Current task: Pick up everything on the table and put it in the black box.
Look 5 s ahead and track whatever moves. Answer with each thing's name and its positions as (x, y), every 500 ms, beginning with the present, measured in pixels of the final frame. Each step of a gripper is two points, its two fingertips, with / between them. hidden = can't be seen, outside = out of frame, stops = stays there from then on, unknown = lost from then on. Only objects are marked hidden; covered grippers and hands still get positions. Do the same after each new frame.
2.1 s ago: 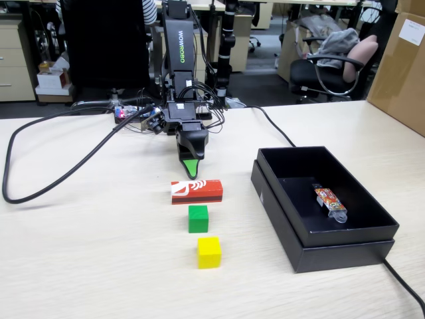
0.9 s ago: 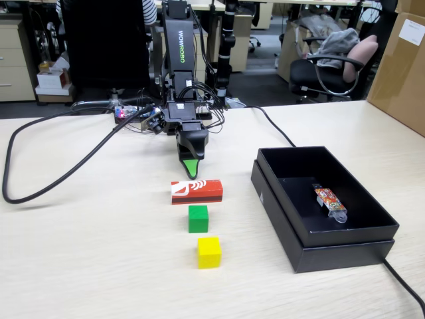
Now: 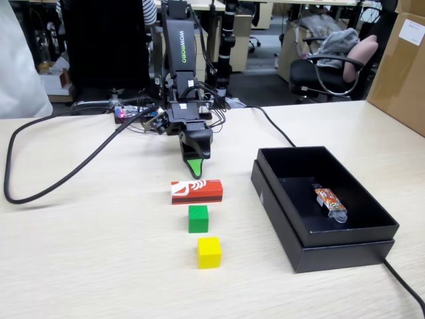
red and white carton: (197, 191) (197, 191) (197, 191) (197, 191) (196, 191) (208, 186) (270, 169) (318, 159) (299, 184) stops
gripper: (198, 177)/(207, 158) (198, 173)/(207, 163) (197, 168)/(207, 169) (195, 173)/(205, 183) (193, 186)/(202, 196) (205, 183)/(211, 195) (264, 166)/(276, 176) (310, 156)/(327, 165) (273, 166)/(298, 170) (213, 147)/(224, 146) (201, 176)/(210, 179)

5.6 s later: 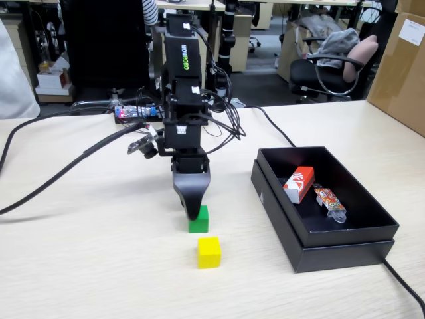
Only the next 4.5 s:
green cube: (198, 219) (198, 219) (220, 158) (281, 137) (284, 167) (280, 177) (276, 178) stops
gripper: (187, 210)/(193, 219) (196, 215)/(199, 228) (215, 161)/(222, 170) (274, 140)/(288, 146) (281, 154)/(304, 158) (250, 161)/(267, 166) (213, 164)/(222, 170) (187, 170)/(189, 177) (194, 209)/(199, 218) (200, 238)/(207, 250)

